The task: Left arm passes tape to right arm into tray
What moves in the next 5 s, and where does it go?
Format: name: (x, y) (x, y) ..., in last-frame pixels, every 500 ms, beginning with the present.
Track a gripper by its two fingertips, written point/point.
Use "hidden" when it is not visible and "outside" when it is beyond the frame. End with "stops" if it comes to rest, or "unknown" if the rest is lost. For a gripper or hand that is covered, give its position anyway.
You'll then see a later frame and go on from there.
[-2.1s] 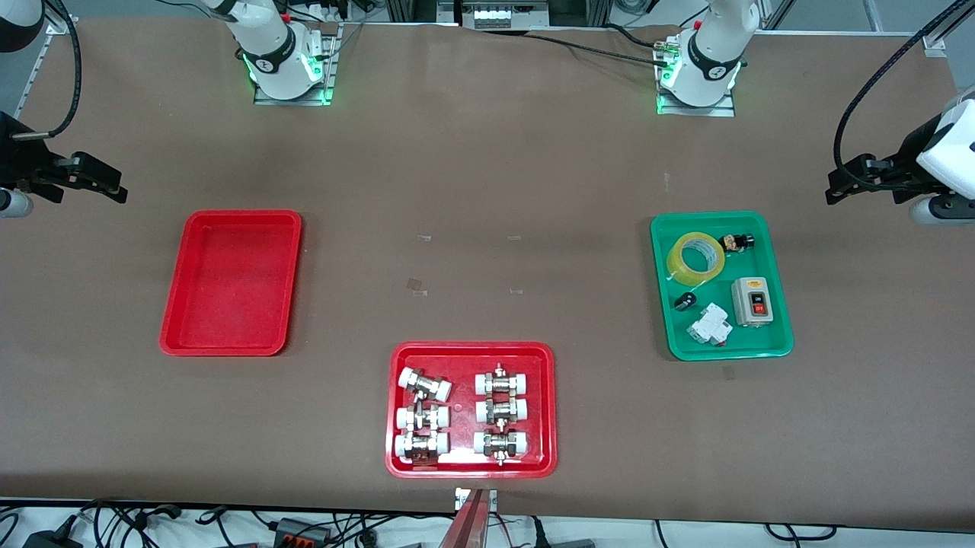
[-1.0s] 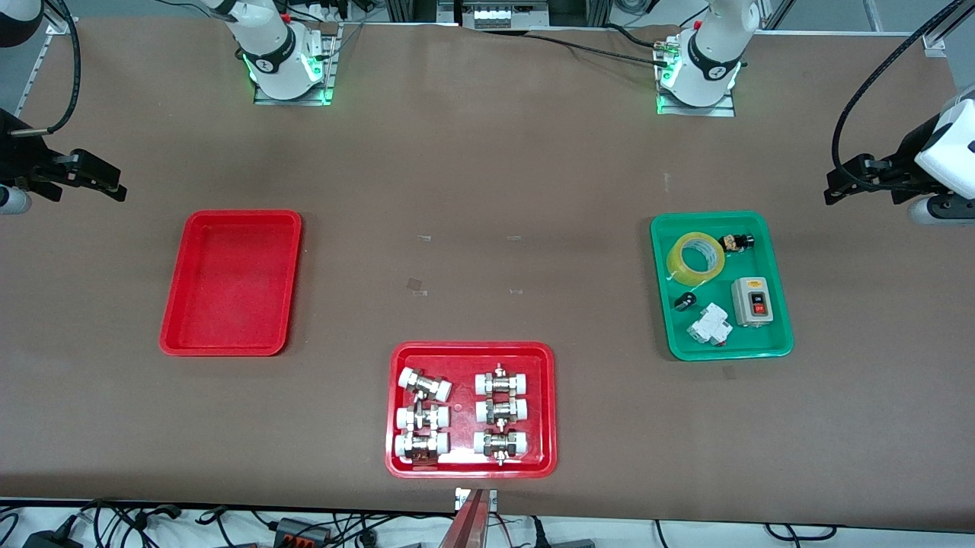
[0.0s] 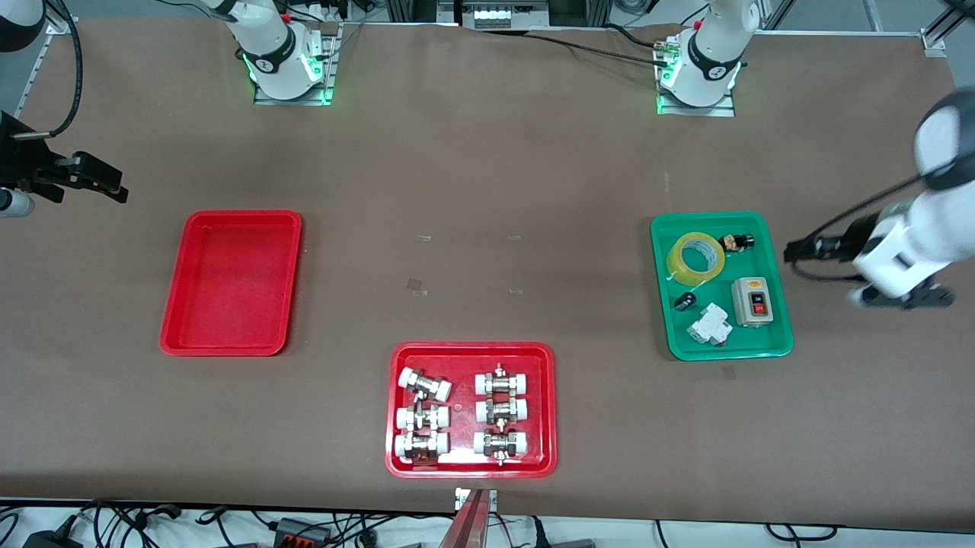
yellow tape roll: (695, 259) (695, 259) (695, 259) (695, 259) (695, 259) (695, 259) (695, 259) (695, 259) (696, 256) (711, 250) (721, 224)
robot's left gripper: (786, 257)/(837, 257) (740, 270)/(784, 271) (739, 267)/(783, 268) (732, 265)/(775, 266) (712, 253)/(752, 254) (708, 253)/(747, 252) (698, 252)/(736, 250) (699, 252)/(727, 250) (710, 251)/(718, 250) (725, 250)/(734, 249) (755, 231)/(767, 231)

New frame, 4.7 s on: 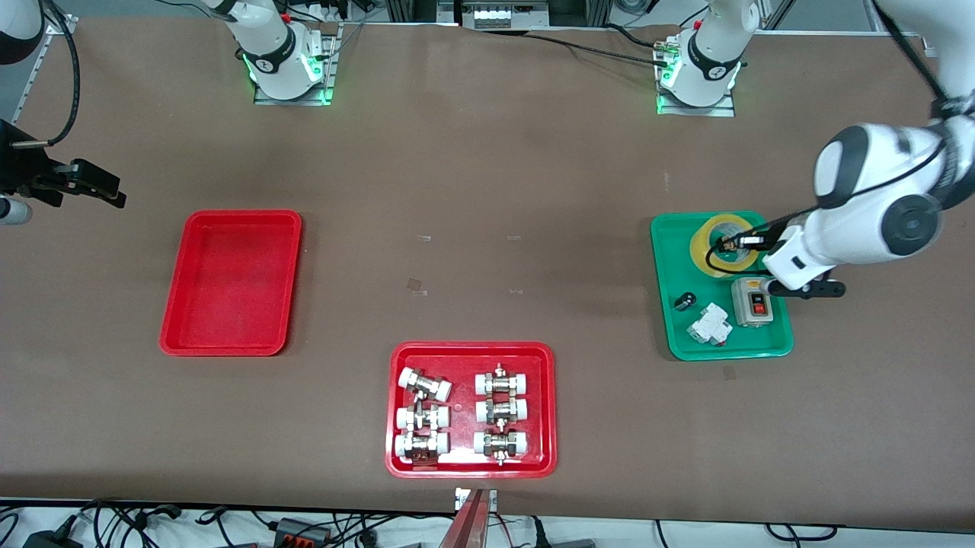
yellow tape roll: (724, 245) (718, 204) (582, 203) (476, 214) (427, 242) (415, 260) (411, 256) (417, 264) (420, 267) stops
robot's left gripper: (741, 245)/(752, 245) (739, 205)/(752, 207) (615, 189)/(627, 192) (488, 215)/(499, 216) (437, 239)/(447, 239) (432, 258)/(441, 258) (428, 254)/(437, 254) (432, 262)/(441, 262) stops
robot's right gripper: (62, 201)/(120, 203) (104, 217)/(159, 214) (177, 236)/(228, 228) (219, 240)/(265, 228) (286, 255)/(319, 246) (325, 272)/(350, 256) (356, 285)/(381, 266) (375, 282)/(399, 262) (388, 284)/(414, 264) (397, 282)/(415, 267) (400, 280)/(416, 268)

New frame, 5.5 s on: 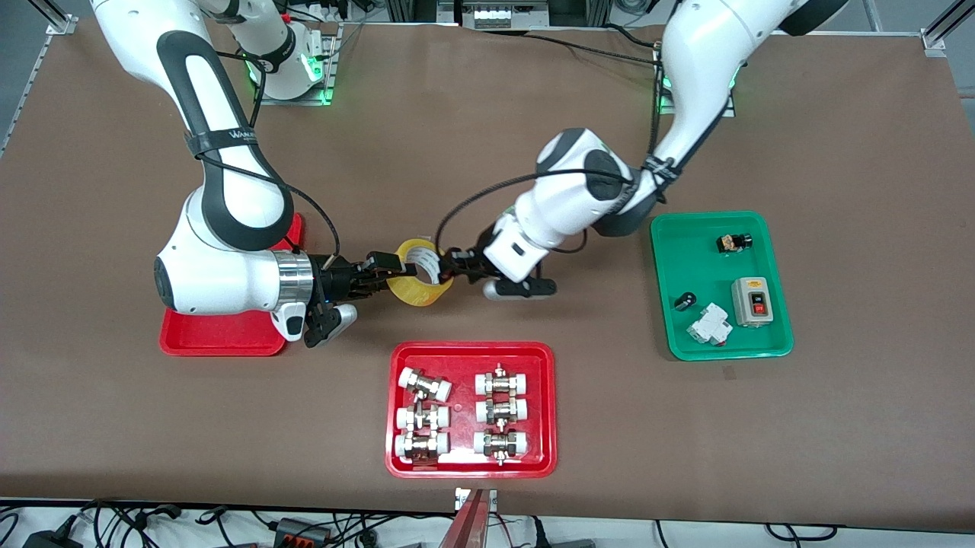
yellow tape roll: (421, 272) (386, 275) (309, 276) (232, 277) (236, 276) (234, 275) (227, 278) (227, 287) stops
robot's left gripper: (439, 280)/(466, 280) (522, 277)/(565, 270) (664, 232)/(714, 217) (778, 228)/(840, 219) (813, 222)/(876, 216) (811, 205)/(875, 201) (803, 205)/(866, 202) (810, 209)/(872, 205) stops
robot's right gripper: (399, 282)/(414, 270) (380, 292)/(396, 280) (248, 301)/(259, 297) (199, 277)/(203, 276) (223, 276)/(226, 273) (215, 275)/(221, 269) (209, 278)/(224, 266) (183, 286)/(208, 268) (144, 274)/(185, 267) (98, 261)/(150, 261) (60, 268)/(117, 273)

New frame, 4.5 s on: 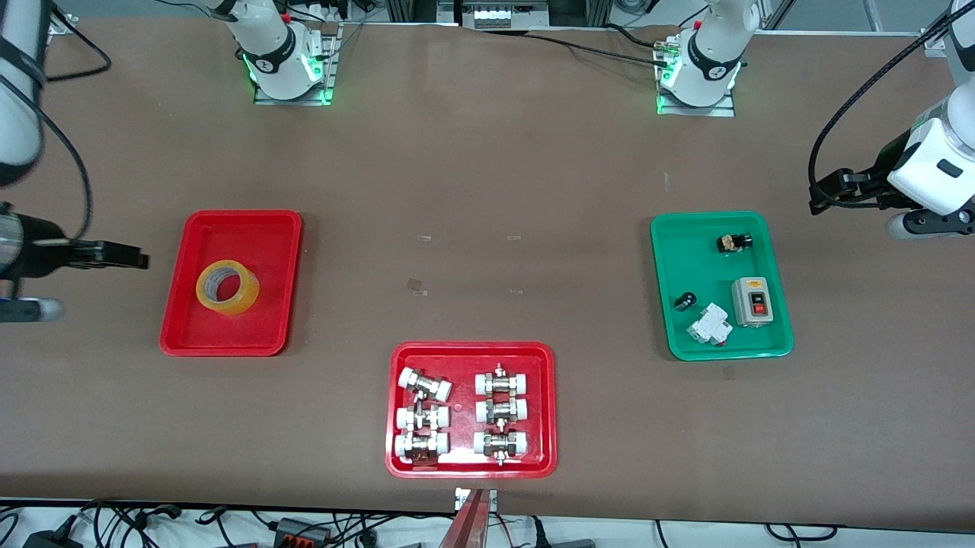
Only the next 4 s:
robot's right gripper: (93, 262)/(146, 262) (59, 270)/(116, 275) (29, 266)/(89, 272) (39, 235)/(100, 240) (63, 209)/(121, 214) (60, 206)/(119, 210) (59, 206)/(116, 210) (64, 207)/(122, 210) (61, 200)/(119, 202)

